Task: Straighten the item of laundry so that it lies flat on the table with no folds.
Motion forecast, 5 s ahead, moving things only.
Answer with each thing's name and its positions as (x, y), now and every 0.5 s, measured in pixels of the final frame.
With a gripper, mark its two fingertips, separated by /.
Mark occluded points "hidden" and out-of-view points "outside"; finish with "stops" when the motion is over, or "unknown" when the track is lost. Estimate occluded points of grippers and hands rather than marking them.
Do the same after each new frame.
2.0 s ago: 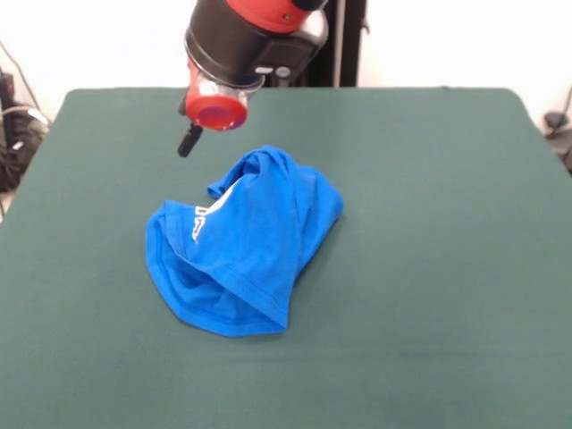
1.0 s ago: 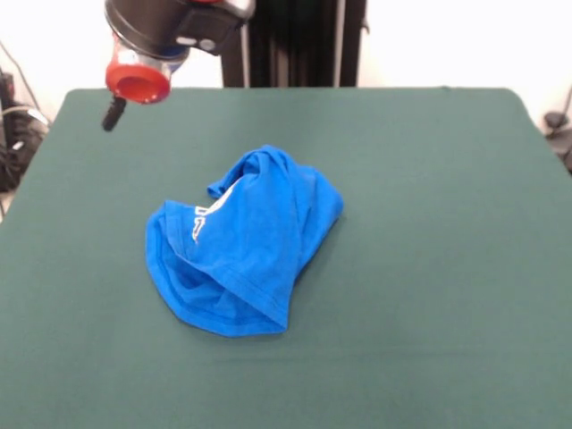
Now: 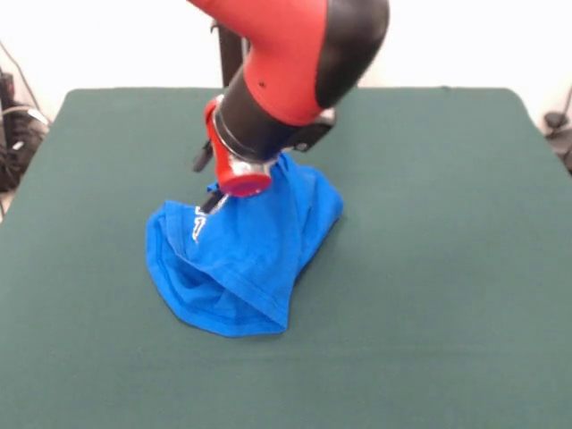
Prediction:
blue T-shirt: (245, 241) (245, 243) (255, 248) (334, 278) (359, 282) (362, 276) (362, 274) (362, 274) (364, 273) (367, 273) (374, 267)
gripper: (193, 198)/(189, 168) (211, 212)/(207, 183) (234, 227)/(228, 199) (296, 257)/(288, 232) (343, 265)/(335, 240) (332, 237)/(322, 211) (306, 243)/(298, 216) (314, 240)/(307, 213) (332, 224)/(324, 197) (342, 224)/(333, 197) (362, 212)/(353, 185)

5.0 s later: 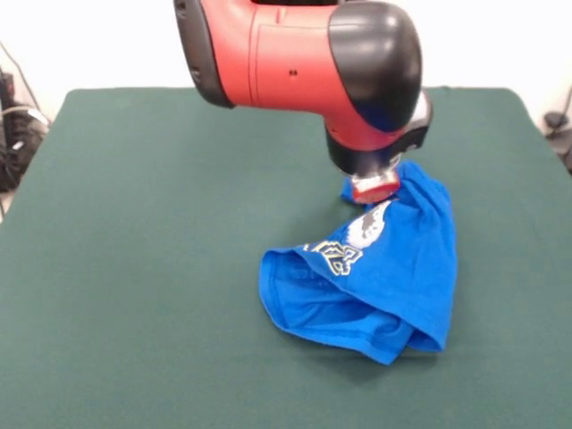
blue T-shirt: (374, 267) (374, 266) (374, 266) (374, 266) (374, 266) (374, 266) (374, 265) (378, 265) (393, 252) (391, 256) (391, 256)
gripper: (365, 198)/(359, 179) (363, 182)/(363, 182) (337, 171)/(337, 171) (291, 162)/(291, 162) (310, 185)/(310, 185) (359, 201)/(359, 201) (391, 208)/(391, 208) (415, 201)/(415, 201) (478, 170)/(478, 170) (502, 163)/(502, 163) (488, 164)/(488, 164)

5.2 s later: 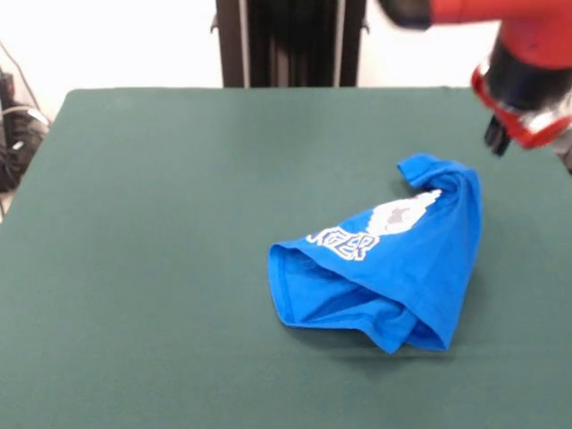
gripper: (493, 155)/(493, 155) (517, 92)/(517, 92) (416, 161)/(416, 161) (360, 242)/(360, 242) (348, 244)/(348, 244) (354, 234)/(354, 234) (371, 214)/(371, 214) (378, 199)/(378, 199) (374, 189)/(374, 189) (414, 179)/(414, 179) (450, 182)/(450, 182)

